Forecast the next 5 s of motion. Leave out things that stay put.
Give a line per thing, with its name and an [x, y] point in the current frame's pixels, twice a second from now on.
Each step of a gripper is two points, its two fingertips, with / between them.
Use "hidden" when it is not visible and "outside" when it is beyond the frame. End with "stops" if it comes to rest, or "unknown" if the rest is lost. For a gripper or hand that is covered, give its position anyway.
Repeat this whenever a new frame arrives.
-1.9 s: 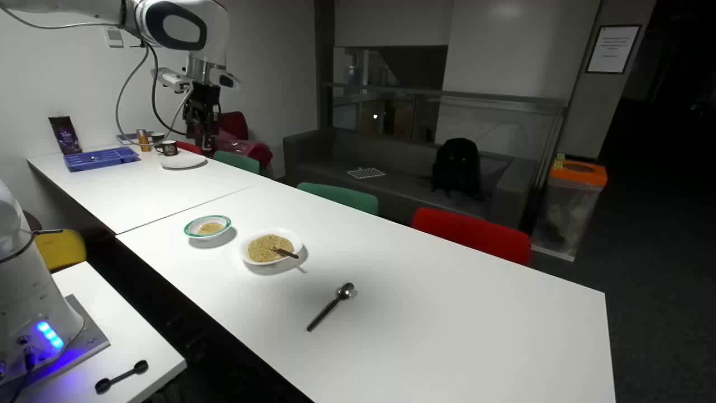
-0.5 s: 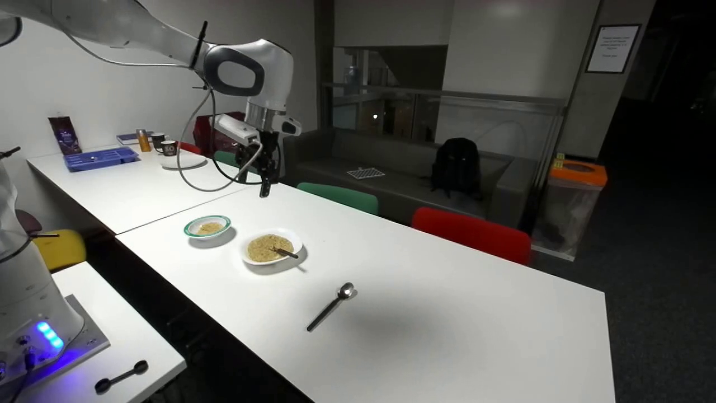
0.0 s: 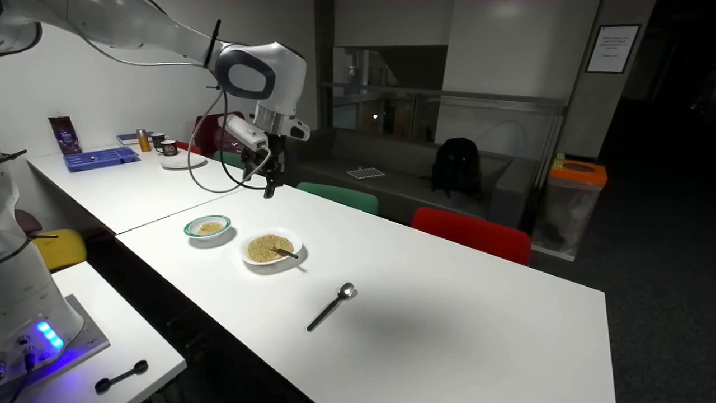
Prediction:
gripper: [267, 199]/[248, 183] [289, 222]/[266, 209] [316, 260]/[290, 246] [322, 274]/[295, 258] [335, 276]/[306, 267] [331, 279]/[302, 271] [331, 278]/[303, 269] [334, 285]/[305, 276] [337, 297]/[309, 287] [340, 304]/[311, 294] [341, 307]/[313, 297]

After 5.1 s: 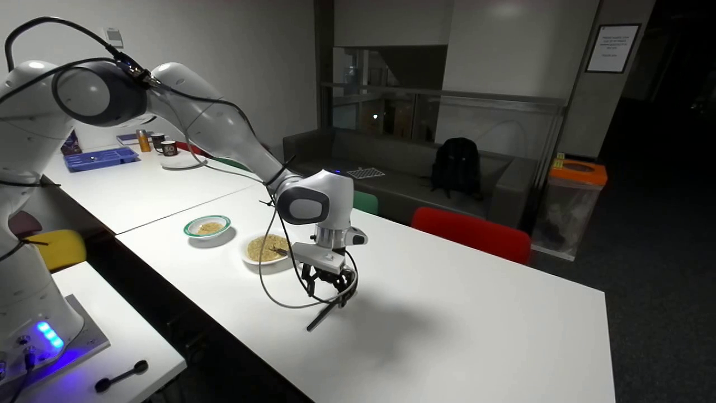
gripper: [341, 307]/[312, 297] [343, 310]/[315, 299] [339, 314]/[314, 300] [337, 314]/[313, 299] [338, 308]/[315, 294] [338, 313]/[315, 299] [336, 320]/[312, 305] [334, 321]/[311, 307] [329, 322]/[315, 313] [324, 319]/[321, 317] [325, 318]/[322, 316]

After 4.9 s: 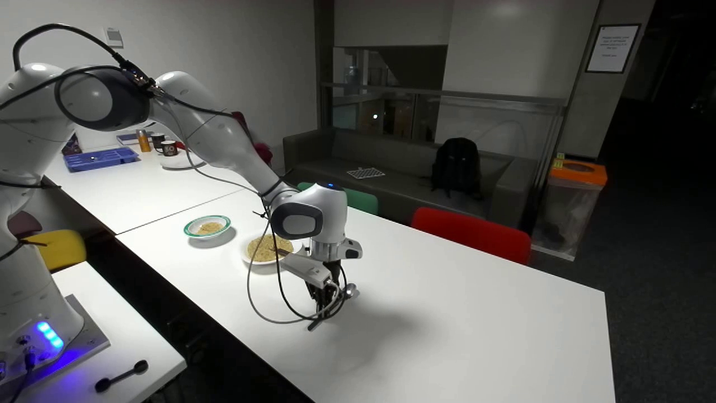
metal spoon with black handle: [333, 307] [335, 299] [330, 283] [311, 269] [292, 255] [277, 245] [269, 245] [263, 251] [262, 251] [262, 251] [258, 247]
gripper: [325, 318]/[322, 317] [328, 311]/[325, 310] [323, 295]/[320, 294] [301, 276]/[297, 276] [282, 258]/[279, 258] [271, 247]/[268, 248] [264, 243]/[261, 243] [257, 252]/[254, 253] [257, 254]/[254, 254] [257, 254]/[253, 255] [253, 247]/[249, 248]

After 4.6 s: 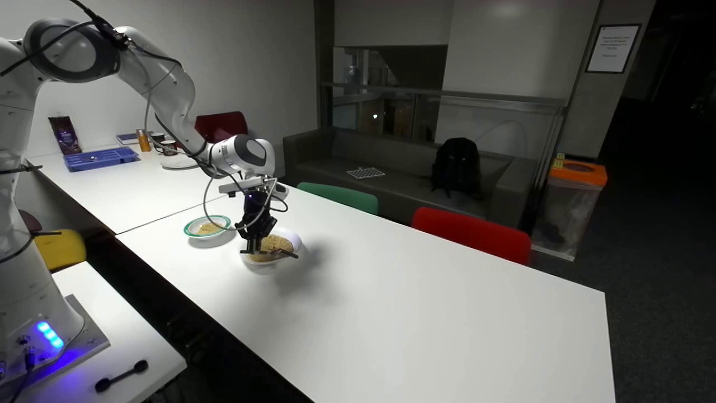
metal spoon with black handle: [262, 251] [257, 246] [253, 241] [249, 234] [248, 234] [245, 237] [245, 241] stops
gripper: [256, 254]/[253, 254] [252, 246]/[248, 247] [250, 243]/[246, 243] [247, 238]/[244, 238] [245, 237]/[242, 237] [241, 241]/[238, 241] stops

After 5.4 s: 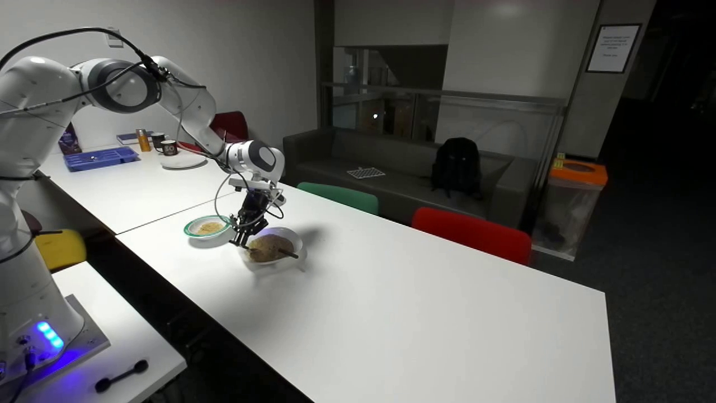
metal spoon with black handle: [245, 246] [249, 248] [252, 249] [257, 247] [260, 247] [262, 242] [265, 237] [266, 236] [267, 235] stops
gripper: [241, 247]/[237, 246] [244, 248]/[241, 248] [247, 248]/[243, 247] [253, 248]/[249, 248] [254, 248]/[251, 248] [256, 245]/[253, 245] [261, 240]/[258, 240] stops

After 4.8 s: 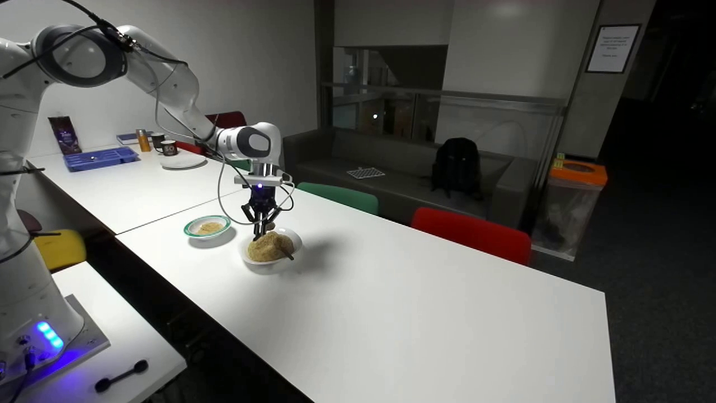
metal spoon with black handle: [265, 231] [264, 229] [263, 228] [261, 226] [257, 221] [249, 215] [242, 212] [232, 212] [223, 215] stops
gripper: [262, 237]/[259, 237] [261, 236]/[258, 236] [260, 233]/[257, 233] [259, 232]/[256, 232] [255, 226]/[251, 226] [249, 221]/[246, 221] [242, 219]/[239, 219] [234, 218]/[231, 219] [226, 220]/[223, 221] stops

